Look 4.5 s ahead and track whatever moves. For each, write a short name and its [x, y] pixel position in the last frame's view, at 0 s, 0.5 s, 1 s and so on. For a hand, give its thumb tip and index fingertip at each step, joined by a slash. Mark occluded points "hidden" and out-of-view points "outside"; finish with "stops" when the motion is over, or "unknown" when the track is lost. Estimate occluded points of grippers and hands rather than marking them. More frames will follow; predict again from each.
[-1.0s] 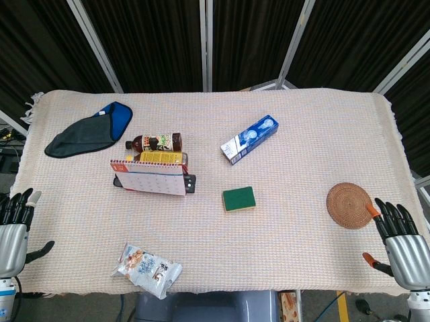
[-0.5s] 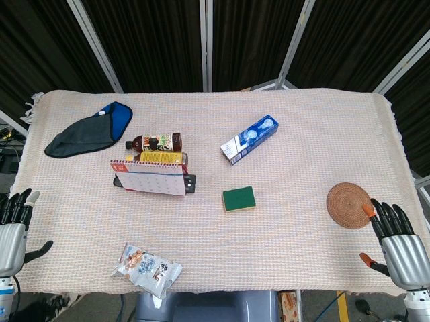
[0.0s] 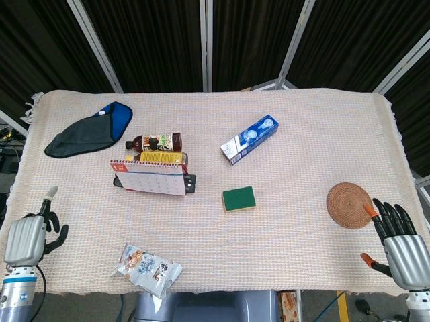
spiral-bound desk calendar: [152, 177] [152, 177] [152, 177] [152, 177] [155, 178] [156, 175] [154, 161] [156, 163] [155, 168] [155, 168]
left robot hand: [66, 226]/[56, 188] [92, 220]/[91, 190] [112, 217]/[113, 190] [121, 213]/[120, 187] [130, 206]/[132, 180] [143, 199]/[145, 170] [139, 184]/[141, 149] [137, 195]/[142, 151] [134, 193]/[137, 145] [97, 222]/[95, 173]
right robot hand: [362, 254]/[365, 205] [363, 254]/[368, 205] [366, 254]/[372, 204] stops

